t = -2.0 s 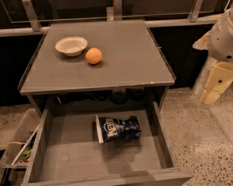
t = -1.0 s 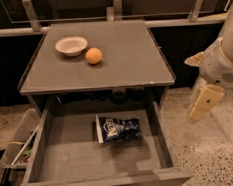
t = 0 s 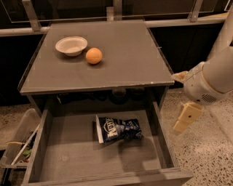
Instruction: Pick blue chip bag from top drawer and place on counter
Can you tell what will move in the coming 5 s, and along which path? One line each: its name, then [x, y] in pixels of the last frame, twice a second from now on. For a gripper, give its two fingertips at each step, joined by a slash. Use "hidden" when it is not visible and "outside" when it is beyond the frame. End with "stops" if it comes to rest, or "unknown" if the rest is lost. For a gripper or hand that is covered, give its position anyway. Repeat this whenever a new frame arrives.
robot gripper: [171, 77]/[175, 134] [156, 95]/[158, 146] [149, 107]/[150, 154] [147, 109]/[148, 154] [141, 106]/[140, 150] [138, 106]/[138, 149] [131, 104]/[131, 146] [128, 107]/[128, 147] [127, 112]/[125, 147] [125, 116]/[123, 145] [124, 120]/[123, 138]

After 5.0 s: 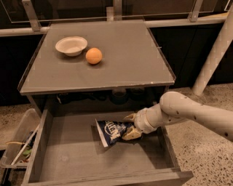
blue chip bag: [118, 133] [118, 132] [120, 129] [124, 123] [130, 109] [135, 98] [134, 97] [133, 90] [132, 73] [133, 56] [133, 46]
robot gripper: [124, 120]/[123, 138] [123, 120]/[122, 136] [125, 117]/[124, 133] [128, 110]/[129, 127] [135, 95]/[135, 114] [140, 83]/[139, 103] [139, 81]/[139, 102] [139, 76]/[137, 96] [139, 60]/[137, 80] [140, 45]/[137, 63] [140, 36]/[135, 53]

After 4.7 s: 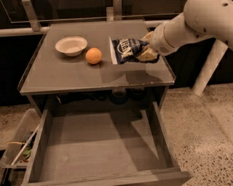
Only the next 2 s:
blue chip bag: [134, 51] [132, 43] [132, 40] [132, 43] [132, 51]
robot gripper: [141, 40]/[137, 58] [140, 34]/[134, 50] [140, 31]/[134, 47] [140, 32]/[134, 48] [137, 36]/[133, 53]

